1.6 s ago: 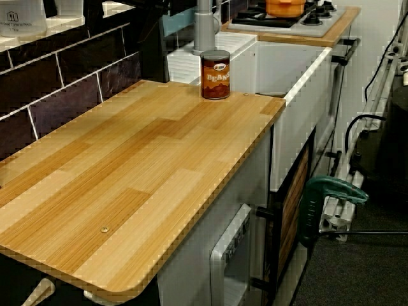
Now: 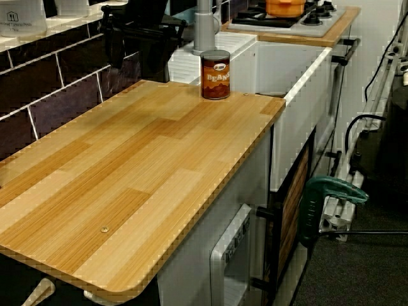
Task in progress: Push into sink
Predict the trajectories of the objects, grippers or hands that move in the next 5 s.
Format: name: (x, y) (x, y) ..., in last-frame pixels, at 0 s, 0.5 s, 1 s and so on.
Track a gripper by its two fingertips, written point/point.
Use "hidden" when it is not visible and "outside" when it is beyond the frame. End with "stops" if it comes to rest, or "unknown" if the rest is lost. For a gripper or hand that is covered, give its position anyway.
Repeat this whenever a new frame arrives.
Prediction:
orange beans can: (215, 75) (215, 75) (215, 75) (215, 75) (215, 75) (215, 75) (215, 75) (215, 75) (227, 72) hidden hidden
black robot gripper: (115, 68)/(155, 73) (123, 77)/(164, 83) (133, 76)/(174, 84) (146, 62)/(185, 70) (159, 48)/(196, 57) (177, 64)/(211, 73) (187, 75)/(219, 84) (185, 80)/(216, 89) (203, 72)/(233, 80) (218, 66)/(248, 74) (229, 64)/(258, 72)

